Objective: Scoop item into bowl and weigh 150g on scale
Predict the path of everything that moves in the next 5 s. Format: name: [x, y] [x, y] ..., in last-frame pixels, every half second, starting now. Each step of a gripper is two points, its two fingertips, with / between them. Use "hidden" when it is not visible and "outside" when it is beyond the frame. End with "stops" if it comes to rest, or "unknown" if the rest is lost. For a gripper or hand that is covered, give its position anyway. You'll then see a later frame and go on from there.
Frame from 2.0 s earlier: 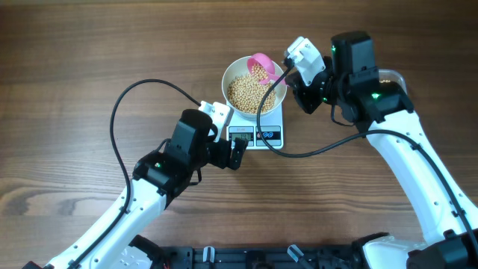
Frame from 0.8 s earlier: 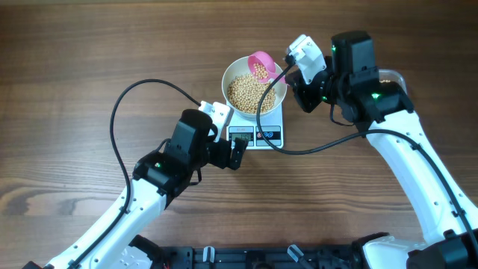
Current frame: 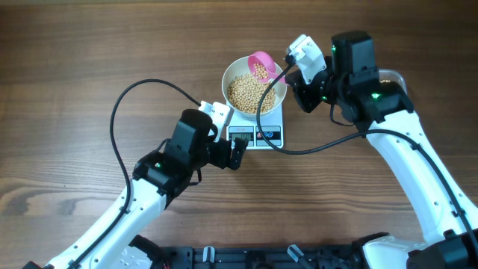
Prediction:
pink scoop: [267, 68] [267, 68] [268, 67] [277, 62] [347, 56] [395, 84] [393, 94] [378, 99] [374, 100] stops
robot's right gripper: [288, 78]/[288, 78] [288, 78]/[288, 78] [288, 78]/[288, 78] [293, 69]/[293, 69] [370, 66]/[370, 66] [410, 99]/[410, 99] [405, 100]/[405, 100] [394, 95]/[397, 100] [388, 86]/[403, 109] [395, 82]/[417, 111] [396, 82]/[419, 111]

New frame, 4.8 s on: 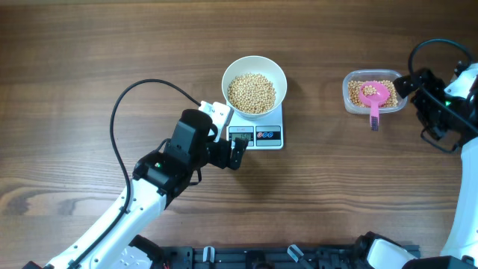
robot's right gripper: [396, 82]/[418, 111] [396, 82]/[419, 111] [396, 82]/[419, 111] [396, 82]/[419, 111] [396, 82]/[419, 111] [396, 82]/[419, 111] [395, 83]/[418, 112] [379, 78]/[424, 81] [361, 115]/[411, 105] [349, 131]/[396, 120] [346, 137]/[393, 126]

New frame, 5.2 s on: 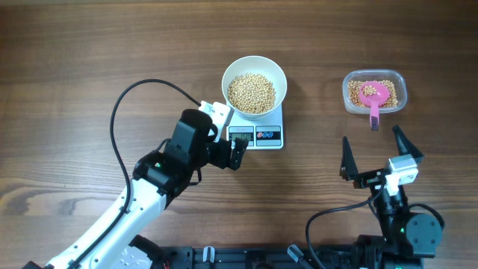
robot's left gripper: [215, 129]/[247, 143] [215, 129]/[247, 143] [215, 129]/[247, 143] [215, 129]/[247, 143] [215, 129]/[247, 143] [215, 129]/[247, 143] [215, 129]/[247, 143] [215, 129]/[247, 143] [215, 129]/[247, 143] [215, 129]/[247, 143] [205, 145]/[238, 159]
robot's right gripper: [346, 137]/[393, 126] [345, 137]/[392, 127] [344, 137]/[388, 129] [347, 138]/[389, 135] stops

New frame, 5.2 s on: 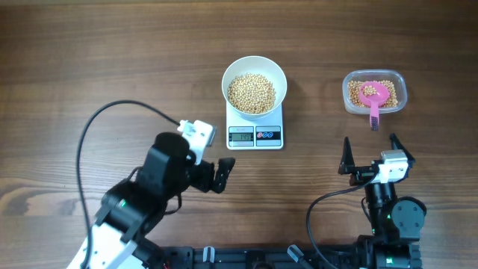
robot's left gripper: [199, 145]/[234, 161] [168, 124]/[207, 137] [147, 121]/[187, 132] [131, 127]/[173, 135] [127, 132]/[168, 137] [135, 141]/[173, 143] [128, 142]/[168, 143] [126, 141]/[167, 143] [122, 143]/[163, 142] stops

